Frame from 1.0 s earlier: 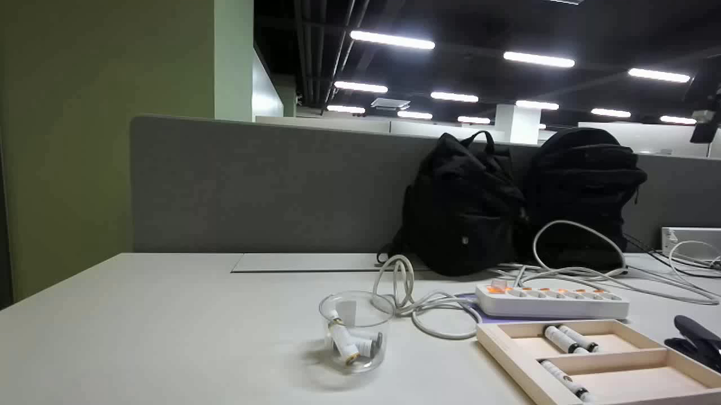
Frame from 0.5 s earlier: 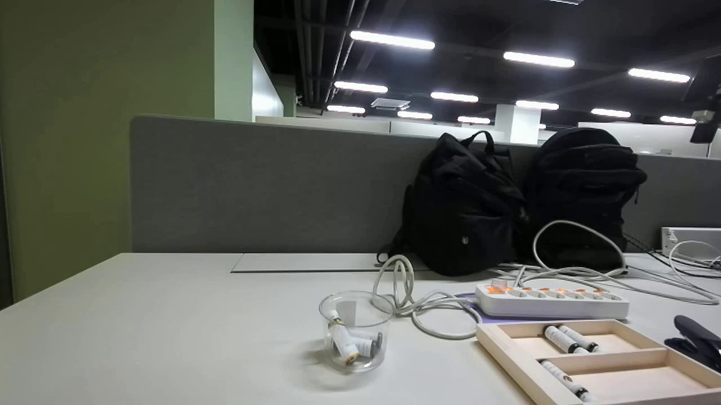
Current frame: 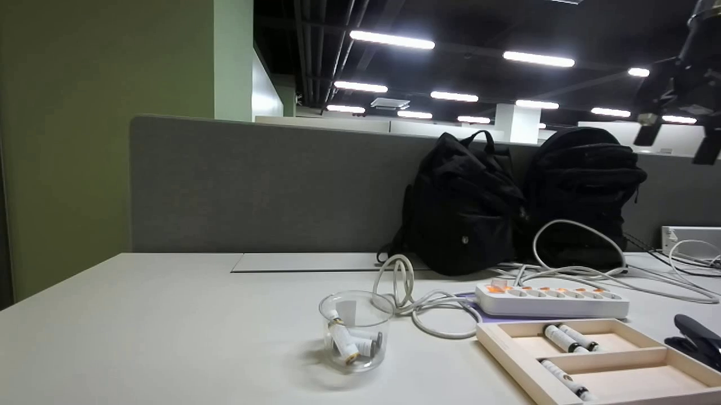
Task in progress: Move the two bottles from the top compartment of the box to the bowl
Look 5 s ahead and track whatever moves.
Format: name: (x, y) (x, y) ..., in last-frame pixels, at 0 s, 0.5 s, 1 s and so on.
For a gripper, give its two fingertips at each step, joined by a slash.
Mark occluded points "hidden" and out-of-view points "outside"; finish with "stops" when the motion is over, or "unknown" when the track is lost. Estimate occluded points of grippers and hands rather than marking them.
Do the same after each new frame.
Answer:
small white bottle: (566, 341) (566, 341) (566, 341) (566, 341) (566, 341) (566, 340) (566, 339) (555, 325) (522, 284) (478, 246) (403, 240)
small white bottle: (579, 339) (579, 339) (579, 339) (579, 339) (579, 339) (579, 338) (578, 336) (567, 322) (533, 284) (489, 248) (415, 241)
black robot gripper: (642, 144)/(703, 163) (557, 224)/(613, 233) (525, 282)/(570, 280) (528, 308)/(570, 303) (537, 321)/(580, 317) (543, 331)/(583, 326) (546, 338)/(578, 332) (537, 329)/(563, 322) (505, 292)/(530, 284) (462, 257)/(488, 248) (389, 251)/(414, 243)

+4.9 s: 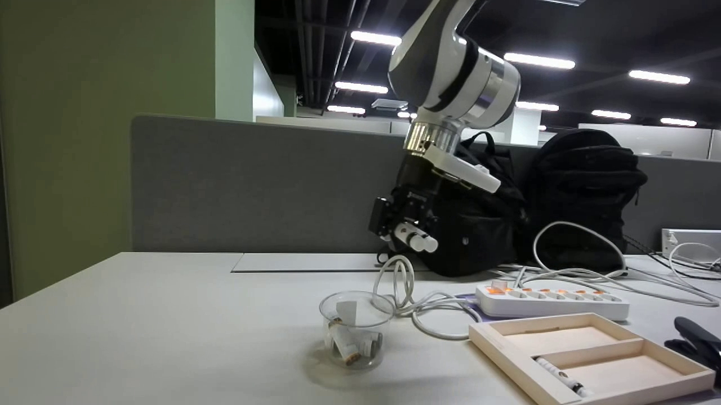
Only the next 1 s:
small white bottle: (409, 236) (366, 263) (342, 279)
small white bottle: (421, 237) (376, 263) (352, 277)
black robot gripper: (394, 247)/(420, 240) (351, 272)/(376, 264) (331, 285)/(356, 276)

